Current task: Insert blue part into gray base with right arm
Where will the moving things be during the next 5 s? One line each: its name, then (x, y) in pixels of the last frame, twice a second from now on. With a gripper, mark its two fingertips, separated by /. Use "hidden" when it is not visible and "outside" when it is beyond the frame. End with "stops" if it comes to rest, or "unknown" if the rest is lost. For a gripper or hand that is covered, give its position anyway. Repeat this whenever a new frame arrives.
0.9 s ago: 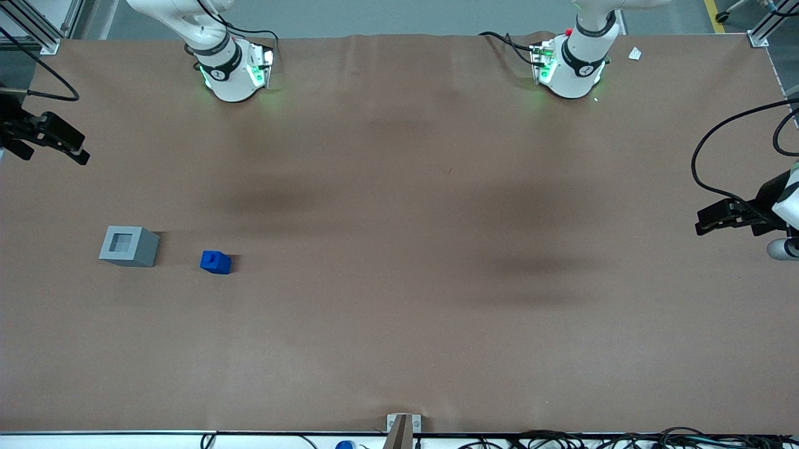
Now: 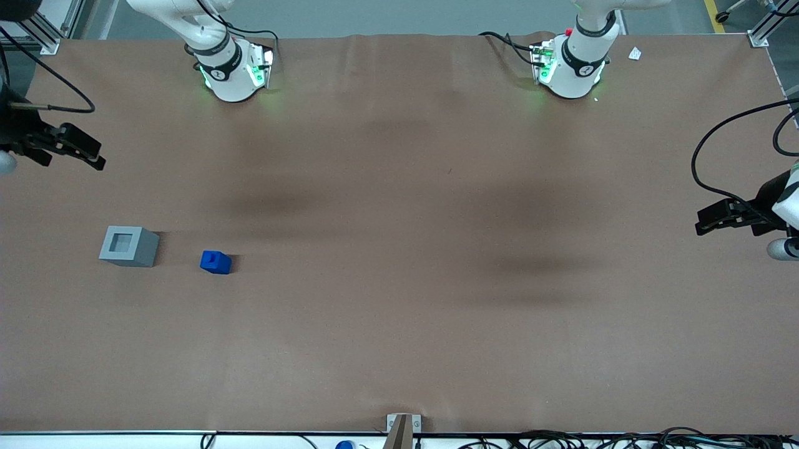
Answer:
blue part: (216, 262) (216, 262) (216, 262) (216, 262) (216, 262) (216, 262) (216, 262) (215, 263) (193, 261) (151, 254) (116, 243)
gripper: (54, 163)/(102, 166) (97, 189)/(140, 191) (135, 225)/(175, 226) (174, 254)/(210, 255) (189, 259)/(222, 260) (194, 262)/(225, 264) (198, 263)/(222, 265) (202, 264)/(219, 265) (180, 263)/(198, 266) (134, 254)/(152, 257) (93, 245)/(112, 245)

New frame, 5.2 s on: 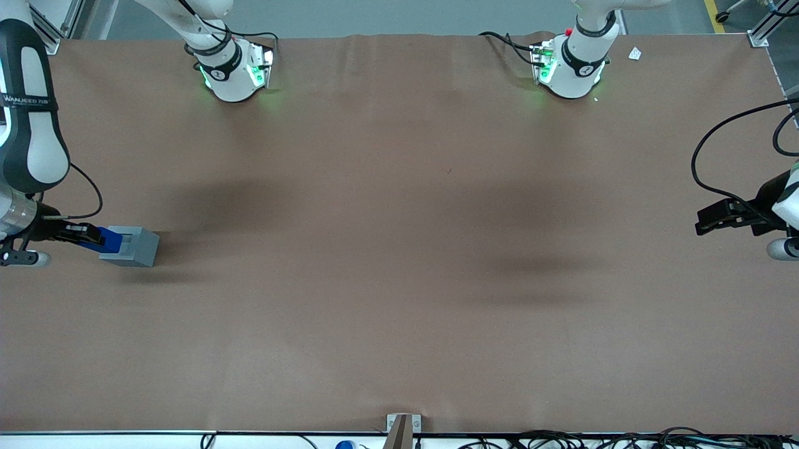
gripper: (85, 242)/(104, 242) (85, 239)/(104, 240) (87, 238)/(106, 239) (91, 237)/(109, 237) (93, 239)/(111, 240) (94, 239)/(112, 240) (96, 239)/(114, 239) (97, 239)/(116, 239) (80, 238)/(114, 239) (64, 229)/(102, 227) (77, 207)/(119, 208)

